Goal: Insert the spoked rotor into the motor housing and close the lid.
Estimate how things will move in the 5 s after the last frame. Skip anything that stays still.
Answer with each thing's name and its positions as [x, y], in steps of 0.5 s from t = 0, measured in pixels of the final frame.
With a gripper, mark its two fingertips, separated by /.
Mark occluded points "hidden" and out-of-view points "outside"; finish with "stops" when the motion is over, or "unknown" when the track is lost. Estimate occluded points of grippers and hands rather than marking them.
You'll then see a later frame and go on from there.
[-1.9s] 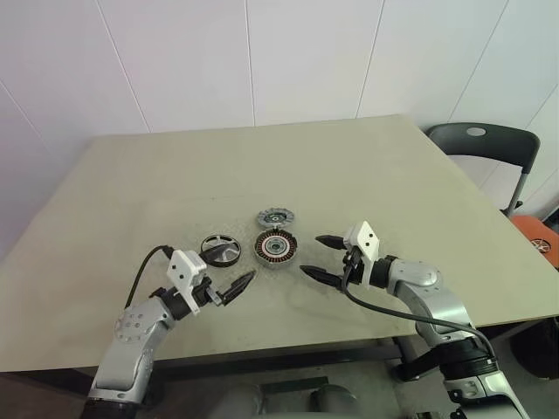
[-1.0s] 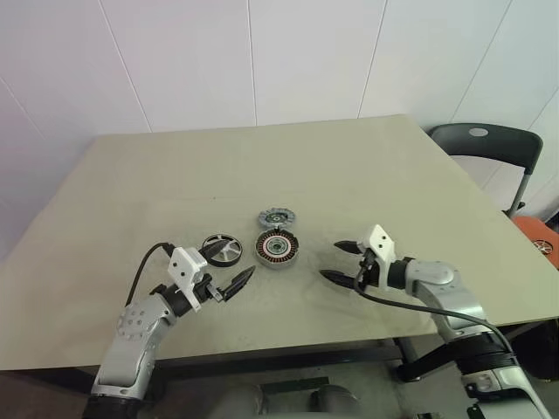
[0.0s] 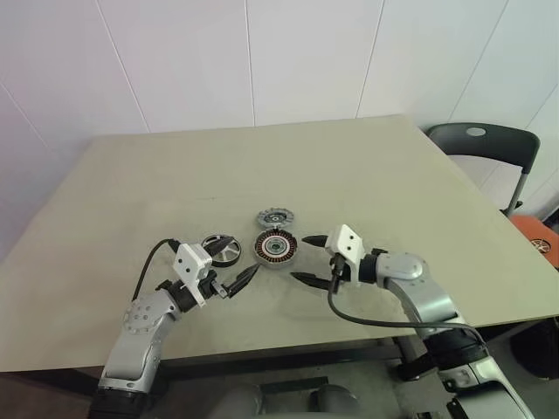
motor housing with copper windings: [276, 249] [276, 249] [275, 247] [277, 247] [277, 247] [277, 247] [279, 253] [284, 266] stops
grey round motor lid: [276, 218] [276, 218] [281, 217] [288, 218] [290, 218] [290, 218] [292, 223] [298, 234] [302, 237] stops
right gripper: [301, 239]/[290, 273] [286, 241]/[278, 276] [281, 251]/[278, 264] [283, 244]/[277, 260] [282, 236]/[273, 260] [283, 231]/[276, 267] [286, 236]/[279, 273] [293, 249]/[286, 287] [303, 257]/[300, 277] [331, 260]/[328, 274] [338, 268]/[335, 280]

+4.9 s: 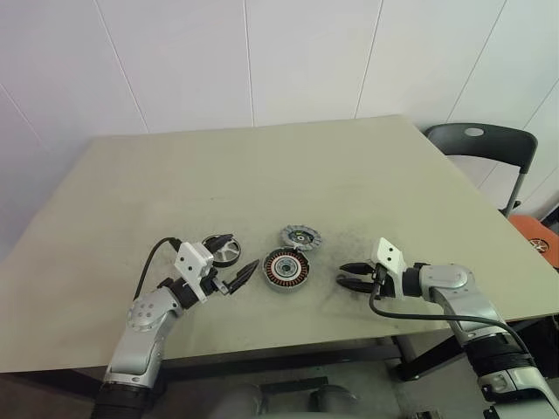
small metal ring: [341, 279] [339, 279] [337, 278] [316, 273] [295, 268] [283, 264] stops
right gripper: [339, 267]/[335, 280] [337, 272]/[335, 282] [334, 273]/[332, 281] [314, 267]/[312, 276] [295, 261]/[292, 270] [283, 258]/[280, 267] [282, 258]/[280, 267] [282, 258]/[279, 267] [276, 256]/[273, 271] [269, 255]/[265, 276] [275, 256]/[273, 268]

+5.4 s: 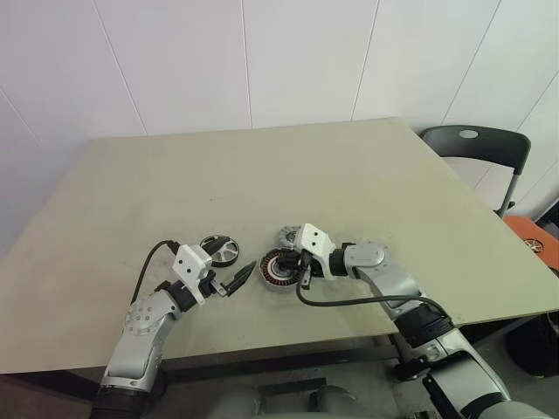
motor housing with copper windings: [282, 271] [282, 270] [281, 271] [278, 270] [276, 268] [274, 267] [275, 266] [280, 265] [282, 266] [282, 267] [272, 264]
grey round motor lid: [298, 238] [299, 238] [299, 239] [301, 240] [305, 242] [307, 246] [311, 249] [318, 253] [322, 255] [322, 258] [315, 262]

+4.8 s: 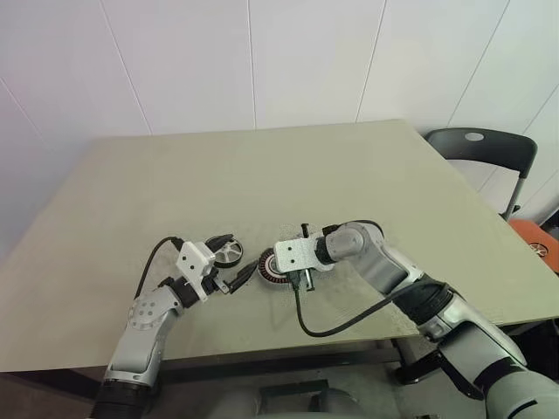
motor housing with copper windings: [279, 267] [263, 258] [260, 260] [261, 260] [260, 260] [255, 261] [253, 260] stops
grey round motor lid: [320, 259] [309, 265] [305, 266] [308, 268] [307, 267] [301, 266] [300, 265] [300, 265] [299, 265] stops
small metal ring: hidden [263, 255] [260, 257] [261, 256] [260, 257] [255, 257] [253, 257] stops
left gripper: [233, 234]/[260, 259] [232, 236]/[258, 261] [231, 235]/[258, 260] [213, 238]/[240, 264] [211, 237]/[237, 264] [211, 238]/[237, 264] [213, 239]/[238, 264] stops
right gripper: [277, 260]/[277, 266] [261, 250]/[260, 256] [273, 226]/[273, 230] [259, 246]/[259, 252] [264, 251]/[263, 256] [258, 252]/[258, 257] [250, 253]/[250, 258] [251, 253]/[251, 258] [260, 248]/[260, 254] [251, 251]/[250, 256] [248, 251]/[247, 257]

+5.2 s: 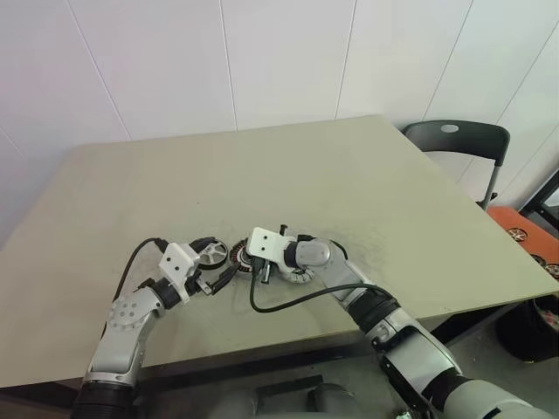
motor housing with copper windings: [251, 258] [256, 258] [262, 257] [265, 252] [266, 254] [269, 256] [271, 258] [266, 258] [262, 258] stops
grey round motor lid: [295, 265] [300, 266] [307, 267] [306, 271] [307, 276] [312, 281] [314, 283] [310, 279] [305, 275] [303, 274] [300, 273]
small metal ring: [251, 255] hidden hidden hidden hidden [269, 254] [271, 256] [266, 256] hidden hidden hidden
right gripper: [247, 251]/[247, 258] [253, 251]/[253, 258] [261, 250]/[261, 257] [265, 247]/[265, 253] [266, 248]/[266, 255] [269, 252]/[270, 259] [271, 253]/[272, 260] [266, 253]/[266, 260] [258, 249]/[262, 261] [251, 243]/[260, 265] [243, 237]/[258, 268]

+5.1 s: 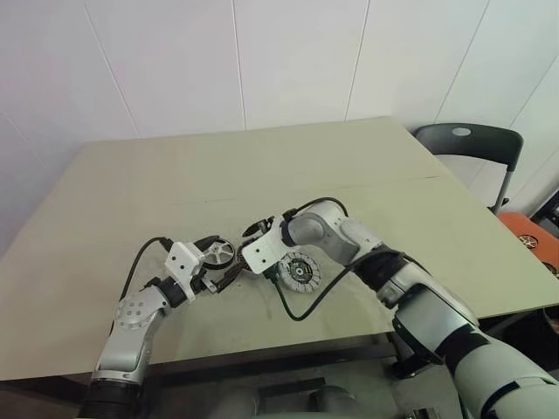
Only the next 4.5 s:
motor housing with copper windings: [258, 258] [255, 258] [254, 258] [254, 258] [254, 258] [253, 260] [252, 261] [250, 260] [246, 261] [235, 273]
grey round motor lid: [300, 272] [296, 271] [295, 272] [297, 272] [297, 272] [295, 271] [294, 271] [293, 271] [292, 271] [279, 263]
small metal ring: hidden hidden hidden hidden hidden hidden [252, 257] [250, 257] [246, 258] [235, 271]
left gripper: [220, 236]/[245, 261] [219, 237]/[244, 262] [219, 237]/[244, 263] [220, 236]/[245, 262] [221, 236]/[246, 262] [221, 236]/[247, 262] [213, 234]/[240, 259] [199, 231]/[226, 255] stops
right gripper: [242, 236]/[258, 269] [233, 241]/[254, 272] [232, 243]/[253, 274] [233, 243]/[254, 274] [232, 239]/[254, 273] [227, 228]/[249, 261] [238, 224]/[249, 241] [253, 237]/[254, 243] [244, 244]/[244, 251] [231, 257]/[232, 264]

